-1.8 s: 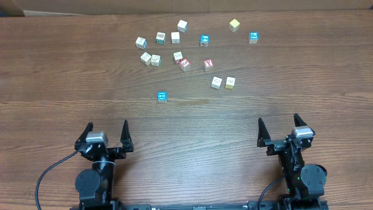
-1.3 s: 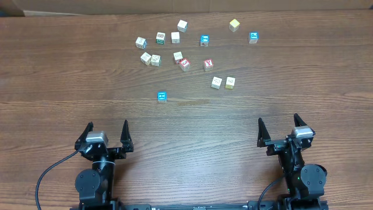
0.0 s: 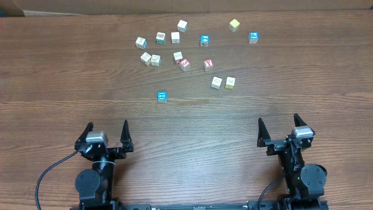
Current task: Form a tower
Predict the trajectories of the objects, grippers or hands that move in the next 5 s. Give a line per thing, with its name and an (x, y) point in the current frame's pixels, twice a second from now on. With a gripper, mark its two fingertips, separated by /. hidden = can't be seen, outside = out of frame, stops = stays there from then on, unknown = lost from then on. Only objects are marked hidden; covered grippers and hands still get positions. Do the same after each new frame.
robot's left gripper: (93, 124)/(124, 122) (93, 124)/(124, 122) (93, 124)/(124, 122) (93, 124)/(124, 122) (93, 124)/(124, 122) (93, 124)/(124, 122) (93, 124)/(124, 122) (98, 129)/(129, 127) (84, 109)/(119, 108) (84, 65)/(117, 60) (103, 62)/(132, 58)

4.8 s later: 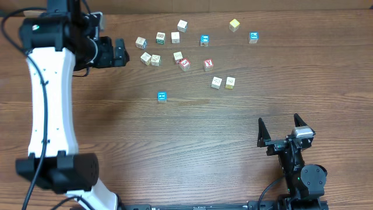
blue and white letter block: (162, 97) (162, 97) (162, 97) (162, 97) (162, 97) (162, 97) (162, 97) (160, 97) (160, 97) (168, 101) (179, 104)
robot's left gripper: (97, 64)/(128, 60) (115, 63)/(135, 58) (131, 73)/(143, 72) (138, 87)/(152, 85) (150, 93)/(169, 92) (158, 92)/(171, 91) (158, 96)/(171, 96) (150, 99)/(163, 99) (154, 98)/(161, 98) (159, 83)/(165, 83) (183, 95)/(190, 96)

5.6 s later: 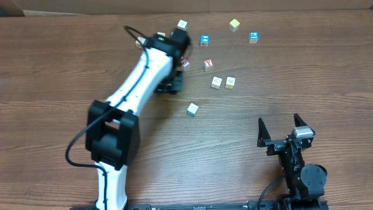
blue and white letter block: (192, 109) (193, 111) (193, 111) (195, 111) (199, 113) (203, 114) (209, 115) (210, 115) stops
robot's left gripper: (157, 92)/(167, 93) (155, 90)/(176, 92) (179, 102)/(197, 107) (181, 106)/(195, 109) (189, 109)/(198, 110) (202, 111)/(208, 112) (205, 112)/(216, 112) (207, 113)/(213, 113) (207, 115)/(217, 114) (206, 116)/(220, 114) (211, 78)/(231, 79)

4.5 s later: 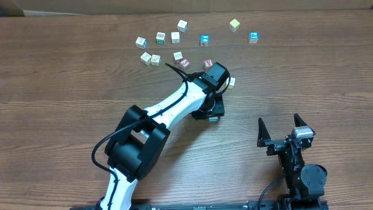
white block with red side: (178, 58) (178, 58) hidden hidden hidden hidden hidden hidden hidden hidden (164, 58)
robot's left gripper: (206, 116)/(220, 114) (211, 78)/(231, 79) (203, 10)/(228, 14) (177, 32)/(202, 35) (180, 46)/(200, 48) (182, 57)/(198, 59) (180, 57)/(196, 60) (167, 57)/(184, 59) (173, 51)/(193, 54) (175, 65)/(190, 68) (183, 64)/(191, 65)

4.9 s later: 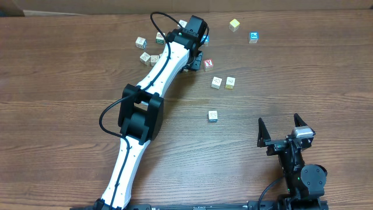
red number 3 block: (185, 66) (186, 66) (188, 64) (191, 64) (196, 69) (204, 66) hidden hidden hidden hidden hidden
robot's left gripper: (182, 63)/(192, 65) (182, 64)/(191, 66) (186, 63)/(190, 64) (191, 56)/(195, 56) (191, 64)/(196, 64) (208, 61)/(213, 61) (200, 84)/(205, 85) (202, 97)/(206, 97) (205, 100)/(209, 99) (210, 104)/(215, 104) (209, 106)/(214, 105)

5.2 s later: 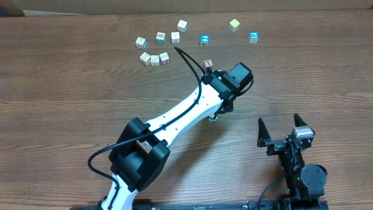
robot's left gripper: (209, 106)/(214, 106) (209, 108)/(214, 107) (209, 108)/(214, 108) (212, 111)/(217, 111) (212, 111)/(217, 111) (209, 111)/(218, 110) (209, 111)/(218, 110) (206, 111)/(221, 110) (203, 98)/(222, 97) (125, 74)/(146, 62) (63, 95)/(81, 76)

